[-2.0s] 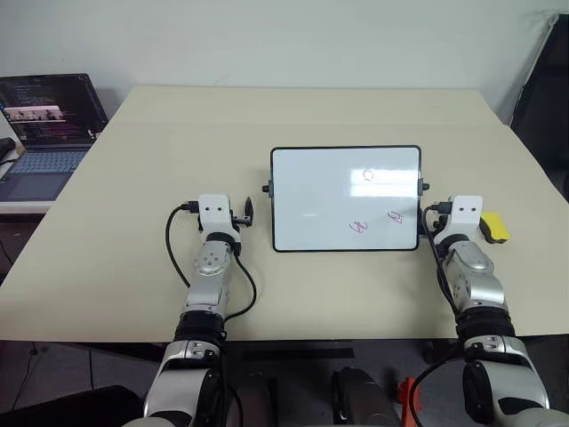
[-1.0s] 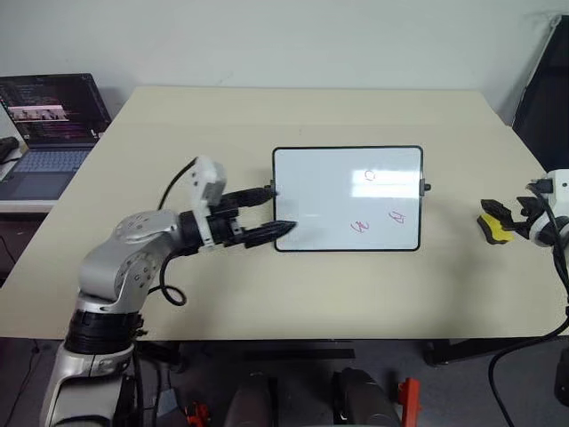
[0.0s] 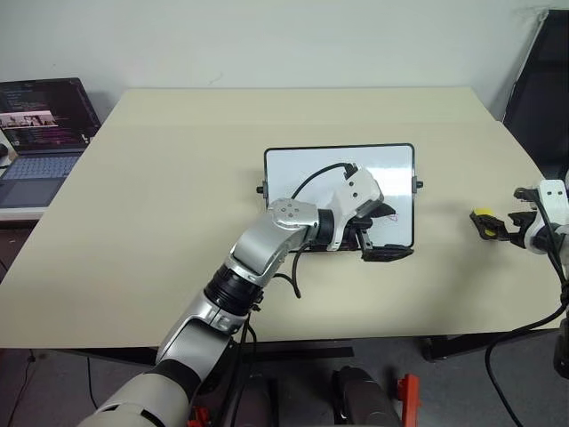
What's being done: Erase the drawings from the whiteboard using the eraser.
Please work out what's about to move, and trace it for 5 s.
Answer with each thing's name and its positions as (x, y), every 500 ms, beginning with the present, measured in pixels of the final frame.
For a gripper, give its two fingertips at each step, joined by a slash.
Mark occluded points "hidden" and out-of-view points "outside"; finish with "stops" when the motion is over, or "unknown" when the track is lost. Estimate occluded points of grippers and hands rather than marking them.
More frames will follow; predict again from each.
yellow and black eraser: (486, 225) (488, 223) (487, 222) (437, 195) (388, 168) (375, 163) (370, 174) (374, 165) (378, 157) (426, 181) (436, 195)
left gripper: (397, 212)/(414, 251) (395, 215)/(412, 254) (392, 219)/(409, 258) (317, 195)/(335, 236) (243, 170)/(262, 214) (225, 166)/(246, 209) (226, 163)/(247, 206) (229, 158)/(250, 202) (232, 154)/(254, 197) (233, 158)/(254, 202) (236, 163)/(256, 206)
right gripper: (474, 216)/(508, 213) (468, 222)/(492, 219) (479, 220)/(494, 216) (429, 196)/(444, 187) (378, 173)/(394, 158) (368, 170)/(381, 154) (364, 181)/(374, 164) (366, 173)/(378, 155) (368, 165)/(382, 146) (413, 190)/(430, 171) (424, 204)/(439, 185)

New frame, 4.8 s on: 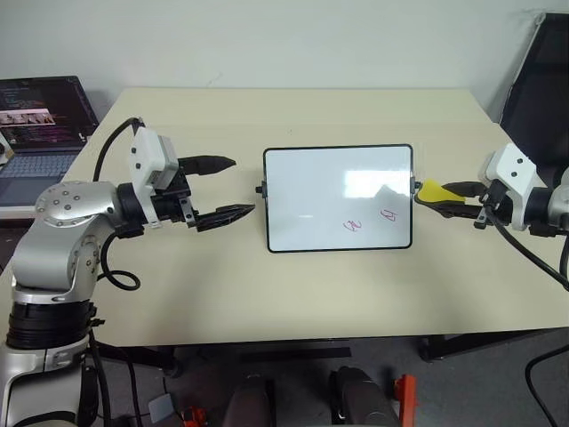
yellow and black eraser: (437, 196) (434, 194) (422, 189) (410, 185) (394, 195) (388, 217) (392, 222) (400, 218) (396, 234) (424, 220) (445, 205)
left gripper: (236, 163)/(256, 206) (236, 163)/(256, 206) (241, 166)/(260, 209) (245, 170)/(264, 213) stops
right gripper: (425, 205)/(441, 186) (422, 202)/(437, 184) (410, 197)/(425, 180) (398, 192)/(414, 177) (384, 201)/(397, 187) (381, 224)/(391, 209) (388, 229)/(395, 214) (395, 225)/(403, 210) (391, 241)/(399, 226) (416, 229)/(426, 211) (434, 214)/(447, 195)

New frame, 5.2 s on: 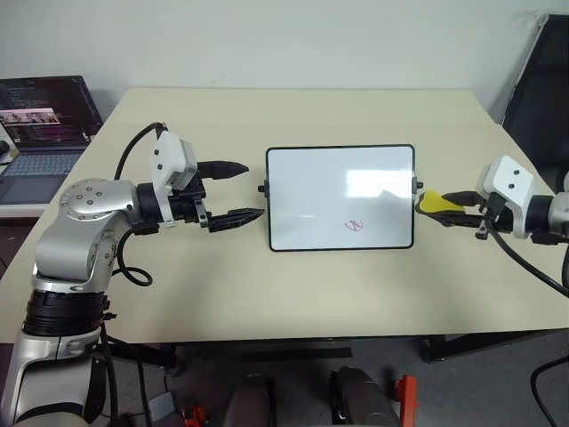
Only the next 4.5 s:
yellow and black eraser: (439, 205) (408, 197) (344, 197) (362, 221) (377, 207) (427, 216) (478, 226) (497, 230) hidden hidden
left gripper: (249, 169)/(266, 211) (249, 169)/(266, 211) (252, 171)/(268, 212) (251, 173)/(267, 214) (261, 172)/(275, 213) (301, 181)/(315, 222) (341, 189)/(354, 231) (321, 179)/(339, 217) (229, 141)/(261, 168) (165, 148)/(214, 157)
right gripper: (429, 213)/(441, 196) (396, 206)/(410, 186) (339, 205)/(346, 188) (359, 228)/(362, 212) (373, 213)/(379, 199) (423, 220)/(432, 208) (472, 227)/(485, 218) (480, 224)/(500, 217) (456, 209)/(485, 207) (439, 202)/(472, 202)

